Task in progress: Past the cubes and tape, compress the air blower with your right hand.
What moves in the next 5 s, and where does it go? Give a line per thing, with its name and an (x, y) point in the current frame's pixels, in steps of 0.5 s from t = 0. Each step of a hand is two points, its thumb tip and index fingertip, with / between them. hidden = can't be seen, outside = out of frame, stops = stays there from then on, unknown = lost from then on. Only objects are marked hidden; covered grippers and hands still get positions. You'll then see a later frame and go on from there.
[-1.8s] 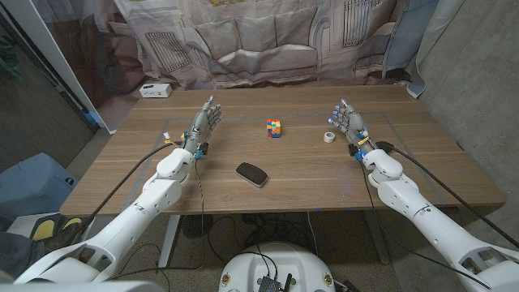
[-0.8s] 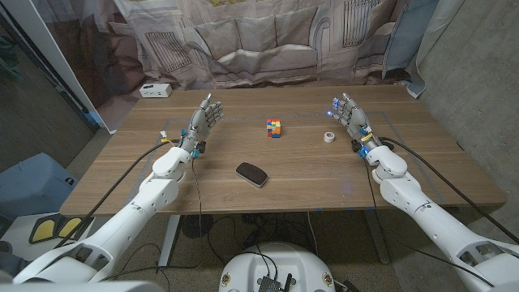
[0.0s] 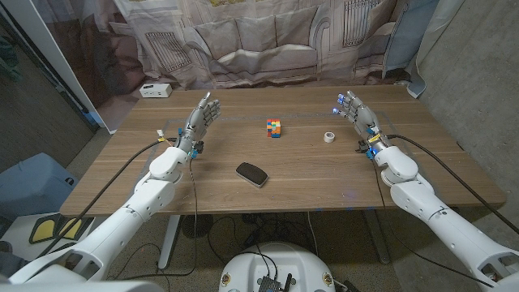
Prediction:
left robot hand: (209, 92)/(218, 101) (212, 91)/(220, 99) (215, 91)/(222, 99) (218, 91)/(225, 100) (221, 91)/(228, 100) (222, 91)/(229, 99) (223, 90)/(231, 98) (226, 88)/(233, 96) stops
right robot hand: (349, 92)/(340, 97) (359, 95)/(351, 99) (367, 99)/(362, 100) (375, 102)/(373, 101) (383, 106)/(384, 102) (388, 110)/(391, 105) (392, 114)/(397, 108) (391, 119)/(399, 110) (389, 124)/(398, 111) (388, 128)/(397, 112) (388, 133)/(395, 113)

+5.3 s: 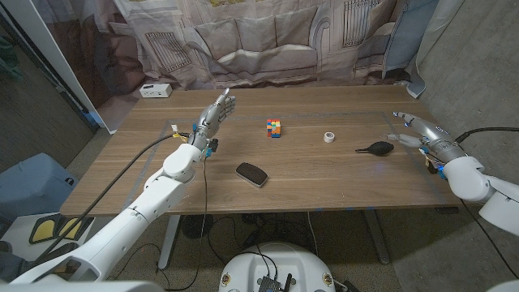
right robot hand: (388, 136)/(394, 114) (384, 140)/(392, 116) (381, 143)/(389, 118) (380, 145)/(386, 119) (378, 146)/(383, 121) (377, 149)/(378, 124) (378, 150)/(377, 126) (379, 151)/(377, 128) (379, 153)/(376, 130) (379, 155)/(374, 134) (380, 156)/(372, 137)

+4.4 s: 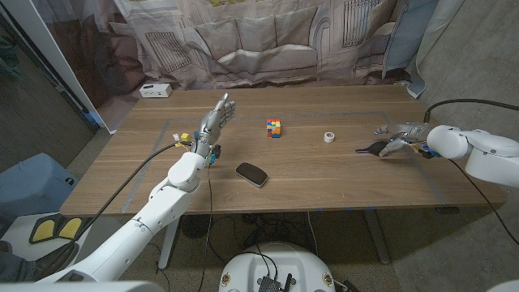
black rubber air blower: (379, 148) (379, 148) (379, 148) (379, 148) (378, 148) (377, 147) (376, 146) (377, 143) (378, 140) (375, 135) (374, 131)
right robot hand: (379, 154)/(375, 132) (380, 156)/(373, 136) (380, 156)/(372, 139) (381, 157)/(371, 140) (380, 157)/(370, 141) (378, 156)/(370, 141) (377, 155)/(371, 140) (377, 152)/(371, 137) (377, 149)/(372, 135) (374, 144)/(369, 130) (372, 140)/(367, 125)

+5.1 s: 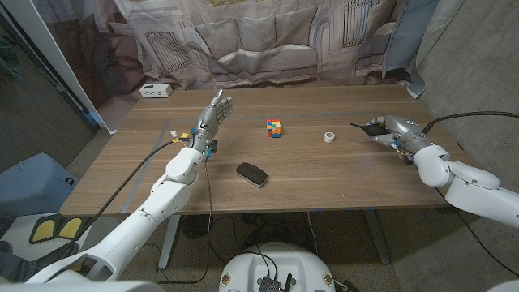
black rubber air blower: (373, 130) (374, 126) (377, 120) (378, 116) (377, 114) (375, 114) (374, 114) stops
right robot hand: (371, 139)/(367, 124) (373, 135)/(367, 119) (377, 129)/(371, 114) (378, 124)/(372, 109) (378, 120)/(371, 108) (377, 118)/(371, 108) (376, 117)/(370, 108) (375, 116)/(369, 108) stops

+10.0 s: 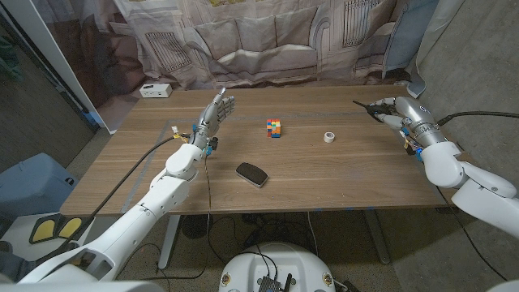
black rubber air blower: (375, 110) (376, 110) (376, 108) (375, 107) (375, 107) (375, 106) (375, 106) (377, 105) (375, 107) (372, 114) (372, 120)
right robot hand: (377, 115)/(371, 105) (379, 114)/(370, 104) (377, 113)/(370, 103) (372, 114)/(369, 101) (371, 114)/(369, 101) (372, 115)/(371, 101) (371, 115)/(373, 100) (370, 114)/(376, 99) (368, 117)/(375, 101) (366, 122)/(373, 107) (365, 129)/(372, 113)

